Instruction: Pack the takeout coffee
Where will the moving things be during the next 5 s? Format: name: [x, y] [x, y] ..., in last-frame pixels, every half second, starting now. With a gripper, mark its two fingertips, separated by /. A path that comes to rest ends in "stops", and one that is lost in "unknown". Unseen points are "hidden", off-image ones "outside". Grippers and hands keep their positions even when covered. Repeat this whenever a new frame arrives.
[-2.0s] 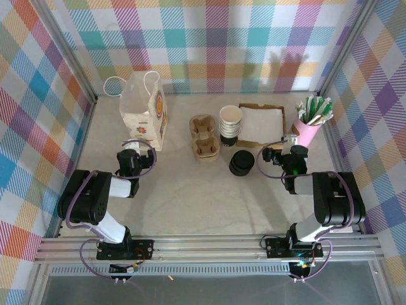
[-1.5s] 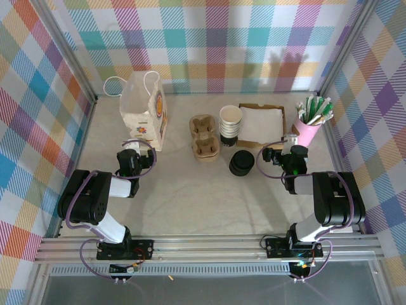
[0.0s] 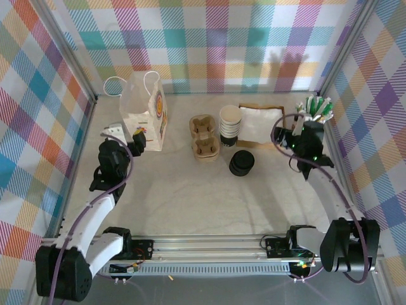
robot's left gripper: [120, 134]/[139, 131] [152, 124]/[169, 125] [169, 134]/[185, 135] [169, 133]/[185, 134] [163, 137]/[179, 138] [164, 137]/[180, 137] [164, 133]/[180, 134] stops
robot's right gripper: [276, 130]/[292, 133] [255, 109]/[267, 112] [247, 107]/[257, 110] [239, 111]/[247, 113] [237, 111]/[247, 113] [237, 112]/[246, 113] [237, 112]/[246, 114] [238, 115]/[247, 116] [239, 115]/[246, 116] [239, 116]/[244, 117] [238, 117]/[242, 118]

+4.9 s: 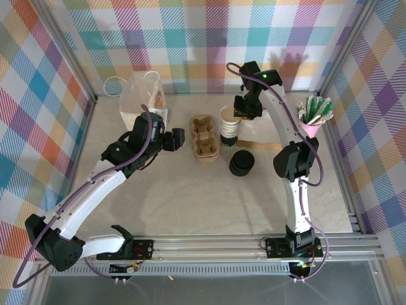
black paper cup: [230, 119] [230, 119] [229, 120] [230, 119] [230, 118] [230, 116] [232, 111] [234, 108] [230, 111] [219, 137] [209, 172]
robot's left gripper: [163, 130]/[180, 132] [163, 131]/[180, 133] [162, 132]/[179, 134] [161, 132]/[179, 134] [161, 132]/[179, 134] [163, 133]/[180, 136] [164, 133]/[181, 136] [163, 132]/[180, 135] [163, 132]/[180, 135] [155, 134]/[173, 135] [141, 149]/[159, 151]
robot's right gripper: [238, 117]/[243, 118] [239, 117]/[242, 117] [240, 118]/[241, 118] [241, 117]/[241, 117] [241, 115]/[242, 115] [242, 113]/[242, 113] [245, 108]/[245, 108] [247, 106]/[248, 106] [248, 107]/[248, 107] [232, 127]/[233, 127] [220, 167]/[220, 167]

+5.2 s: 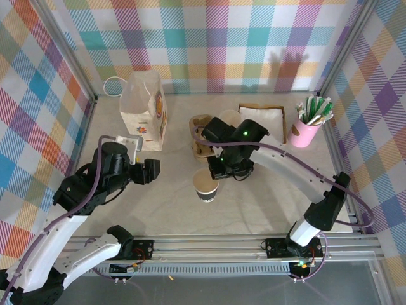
black paper cup: [206, 185] [209, 189] [205, 189] [200, 189] [198, 189] [196, 187] [194, 186] [195, 187] stops
robot's left gripper: [140, 159]/[158, 162] [142, 167]/[160, 170] [143, 173]/[160, 174] [148, 171]/[165, 172] [146, 172]/[163, 173] [143, 174]/[160, 175] [142, 174]/[159, 176] [143, 174]/[161, 176] [146, 162]/[164, 165] [163, 148]/[180, 151] [201, 149]/[216, 157]
robot's right gripper: [218, 176]/[218, 176] [221, 181]/[221, 181] [216, 182]/[217, 182] [210, 183]/[211, 183] [210, 184]/[210, 184] [207, 182]/[207, 182] [204, 180]/[205, 180] [204, 182]/[209, 180] [208, 176]/[216, 174] [222, 169]/[237, 164] [267, 184]/[295, 184]

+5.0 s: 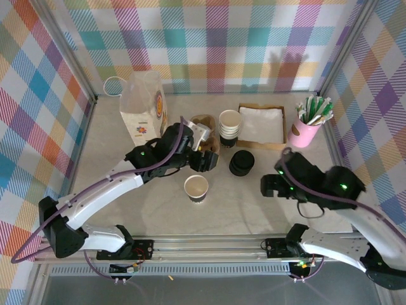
robot's left gripper: [201, 149]/[216, 157] [217, 151]/[232, 162] [208, 152]/[224, 162] [195, 151]/[212, 160] [182, 154]/[201, 163] [176, 151]/[196, 161] [173, 153]/[192, 164] [169, 154]/[189, 166] [169, 154]/[189, 166] [167, 153]/[191, 167] [165, 153]/[189, 167]
robot's right gripper: [266, 184]/[294, 184] [275, 187]/[304, 188] [263, 177]/[282, 178] [251, 164]/[270, 166] [243, 160]/[262, 158] [240, 159]/[257, 152] [240, 161]/[257, 151] [239, 161]/[255, 150] stops

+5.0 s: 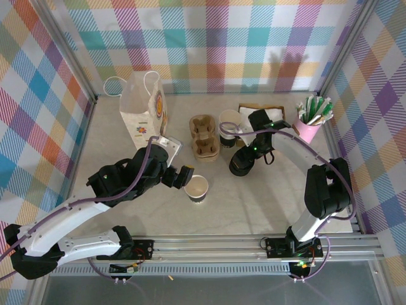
robot's left gripper: [165, 153]/[189, 167] [165, 154]/[189, 167] [163, 154]/[187, 167] [162, 154]/[186, 167] [159, 154]/[183, 167] [159, 154]/[183, 168] [159, 154]/[183, 168] [157, 157]/[181, 170] [157, 160]/[182, 169] [155, 162]/[181, 166] [158, 169]/[180, 169]

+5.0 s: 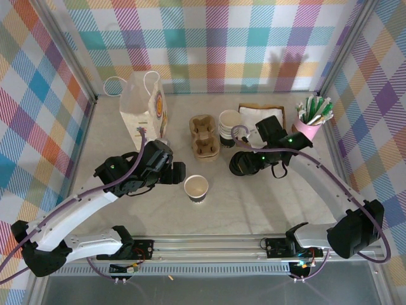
black cup lid: [249, 165] [249, 167] [235, 174] [221, 177] [208, 180] [203, 182] [199, 181] [197, 181] [196, 182] [197, 184] [196, 186]
robot's left gripper: [158, 169]/[180, 169] [160, 174]/[172, 174] [155, 180]/[169, 179] [155, 179]/[170, 178] [151, 182]/[166, 180] [144, 186]/[159, 184] [139, 186]/[156, 184] stops
robot's right gripper: [244, 166]/[257, 159] [244, 168]/[257, 161] [231, 176]/[244, 167] [219, 173]/[231, 163] [205, 184]/[216, 172] [200, 186]/[211, 173] [195, 185]/[205, 172] [193, 185]/[203, 173] [192, 187]/[202, 174] [194, 190]/[204, 176] [193, 191]/[203, 177]

